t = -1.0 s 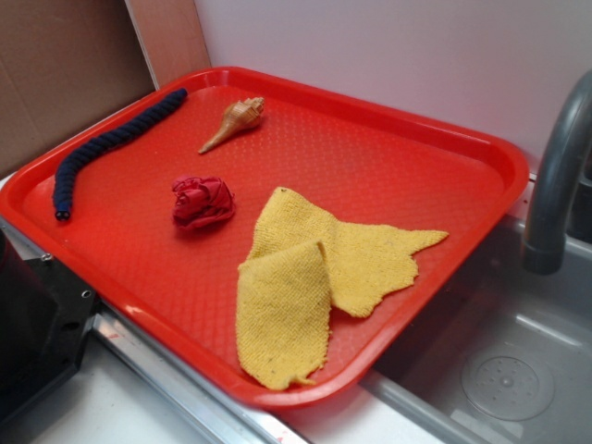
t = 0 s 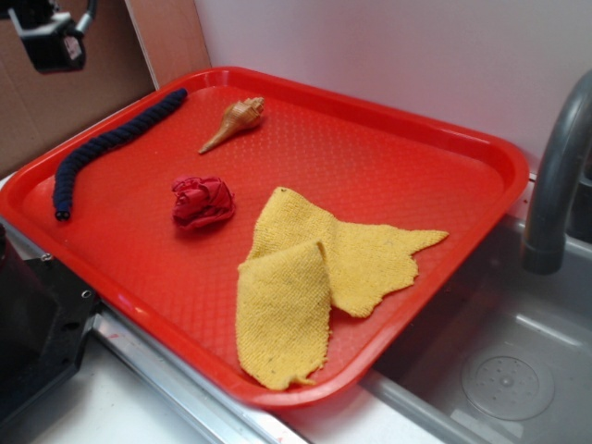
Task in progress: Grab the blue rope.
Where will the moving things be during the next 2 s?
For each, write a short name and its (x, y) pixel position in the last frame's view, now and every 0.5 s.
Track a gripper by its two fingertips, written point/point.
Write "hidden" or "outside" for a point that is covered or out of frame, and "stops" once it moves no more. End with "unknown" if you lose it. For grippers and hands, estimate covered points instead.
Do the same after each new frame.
dark blue rope: (105, 142) (105, 142) (105, 142) (118, 152) (111, 166)
robot's right gripper: outside/(68, 49) outside/(58, 114) (40, 168)/(103, 160) (65, 180)/(116, 173) (82, 176)/(109, 174)

